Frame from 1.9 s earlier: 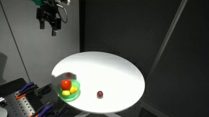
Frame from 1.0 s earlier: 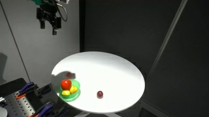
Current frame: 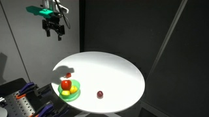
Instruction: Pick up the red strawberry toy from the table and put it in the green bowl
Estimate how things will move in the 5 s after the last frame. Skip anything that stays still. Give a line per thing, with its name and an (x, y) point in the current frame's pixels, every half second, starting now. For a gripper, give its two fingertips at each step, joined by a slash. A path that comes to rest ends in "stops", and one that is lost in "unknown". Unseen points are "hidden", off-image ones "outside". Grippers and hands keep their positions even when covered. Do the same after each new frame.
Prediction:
gripper: (59, 41)/(49, 37) (63, 46)/(54, 43) (66, 52)/(58, 49) (67, 58)/(60, 55) (68, 58)/(61, 55) (67, 59)/(60, 56) (67, 63)/(60, 59) (68, 66)/(61, 63) (69, 70)/(62, 67) (71, 73)/(64, 70) (72, 74)/(65, 71)

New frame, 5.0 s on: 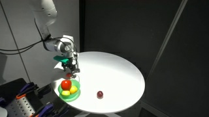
red strawberry toy: (69, 75) (69, 75) (68, 75) (67, 74) (67, 69) (68, 66) (68, 65) (67, 67) (65, 71) (65, 75) (67, 78)
gripper: (72, 74)/(65, 71) (72, 75)/(66, 72) (71, 75)/(67, 74) (69, 74)/(66, 73) (70, 69)/(67, 68) (71, 66)/(67, 64) (70, 66)/(66, 64) (69, 67)/(66, 65) (67, 72)/(64, 69) (67, 76)/(64, 73) (69, 80)/(66, 76)

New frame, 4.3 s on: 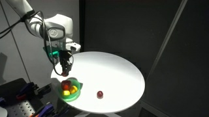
red strawberry toy: (65, 74) (66, 77) (68, 80) (70, 83) (70, 85) (70, 87) (71, 91) (72, 93) stops
gripper: (67, 75)/(64, 72) (68, 78)/(66, 75) (69, 82)/(67, 78) (71, 83)/(69, 79) (72, 86)/(70, 82) (73, 88)/(70, 83) (74, 87)/(68, 81) (72, 82)/(65, 77) (68, 75)/(61, 70) (65, 68)/(57, 65) (62, 64)/(54, 60)

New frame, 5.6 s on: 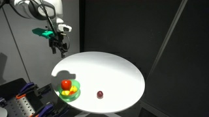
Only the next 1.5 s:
gripper: (63, 58)/(55, 54) (63, 55)/(55, 51) stops

